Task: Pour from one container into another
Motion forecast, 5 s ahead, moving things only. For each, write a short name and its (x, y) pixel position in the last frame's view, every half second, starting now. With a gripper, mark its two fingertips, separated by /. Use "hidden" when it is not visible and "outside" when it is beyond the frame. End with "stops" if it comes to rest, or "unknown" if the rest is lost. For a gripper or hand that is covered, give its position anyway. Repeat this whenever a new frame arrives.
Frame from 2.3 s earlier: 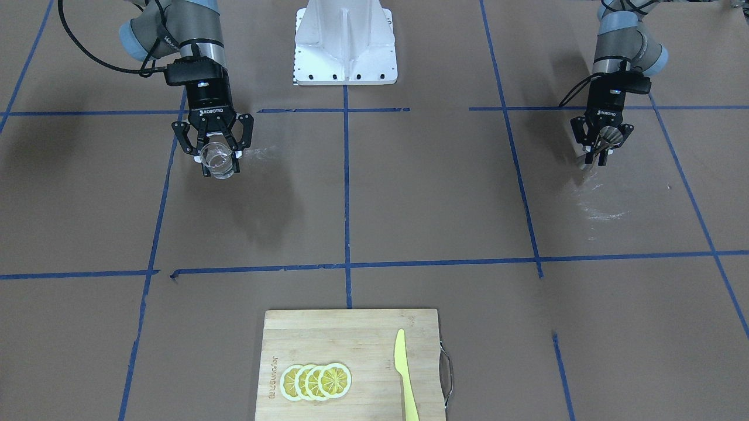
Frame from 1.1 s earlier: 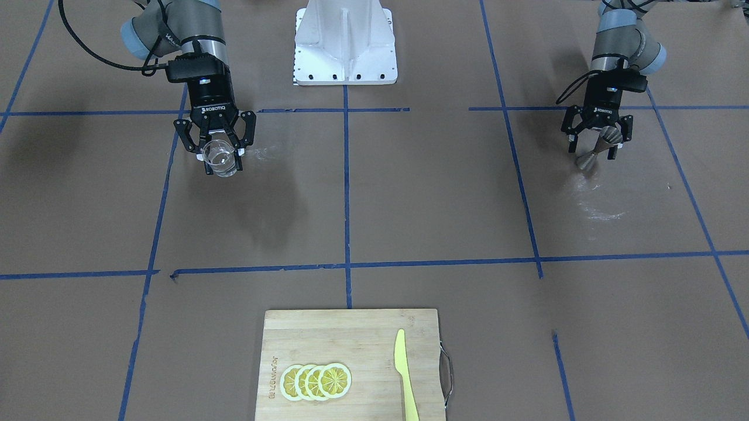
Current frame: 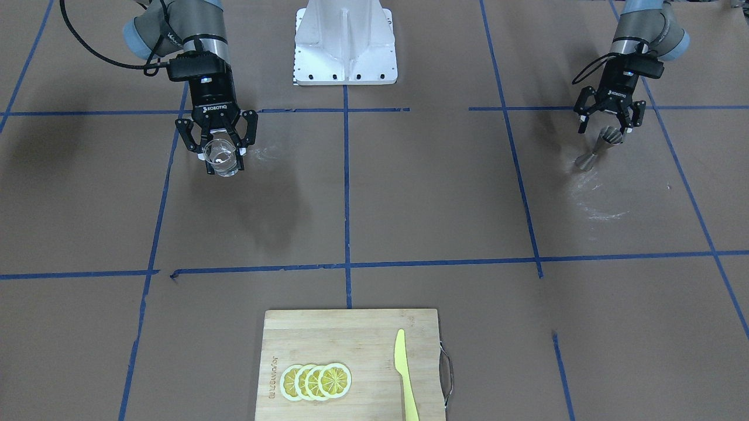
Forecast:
clear glass cup: (222, 158) (221, 159) (219, 161) (212, 166) (197, 177) (184, 186) (180, 183) (176, 180) stops
robot's left gripper: (618, 144)/(582, 135) (639, 138)/(604, 128) (682, 136)/(648, 129) (704, 141)/(670, 136) (746, 170)/(703, 167) outside/(720, 174) stops
robot's right gripper: (238, 170)/(212, 173) (238, 170)/(212, 173) (236, 171)/(210, 175) (231, 179)/(205, 182) (221, 194)/(197, 197) (196, 199)/(172, 201) (184, 195)/(160, 198) (188, 192)/(165, 195) stops

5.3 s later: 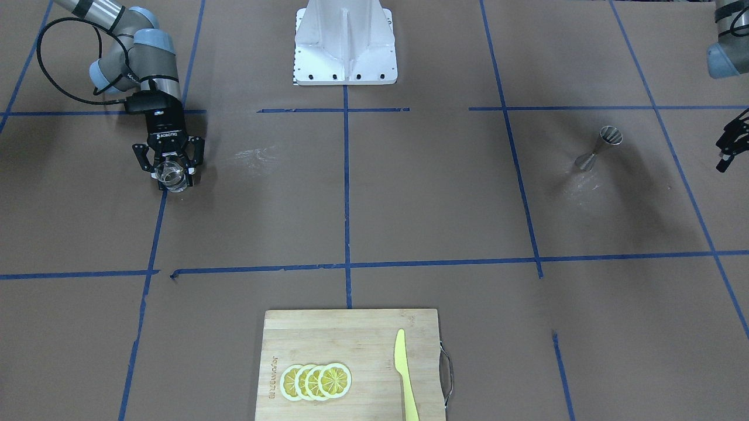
robot's left gripper: outside/(721, 171) outside/(721, 171) outside/(721, 171) outside/(722, 170) outside/(722, 169) outside/(721, 168) outside/(720, 166) outside/(716, 165) outside/(726, 172) outside/(748, 170) outside/(742, 152)
robot's right gripper: (187, 188)/(163, 191) (192, 184)/(158, 189) (193, 183)/(155, 188) (193, 172)/(152, 180) (184, 148)/(143, 158) (141, 135)/(99, 146) (79, 143)/(37, 156) (40, 190)/outside outside outside outside

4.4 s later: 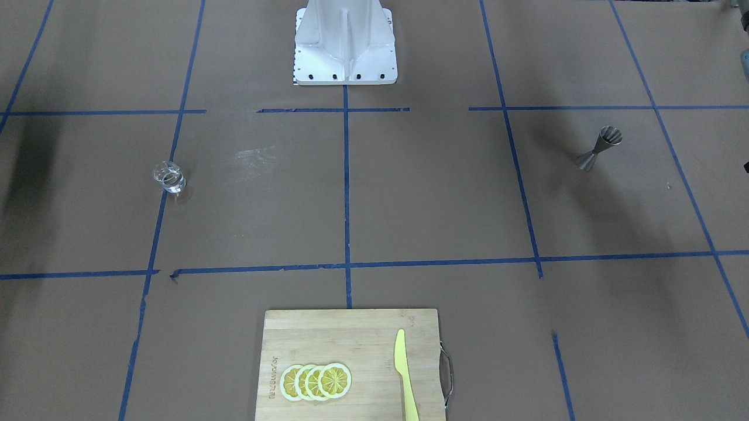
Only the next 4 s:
robot's left gripper: outside/(747, 171) outside/(744, 156) outside/(737, 141) outside/(745, 132) outside outside outside outside outside

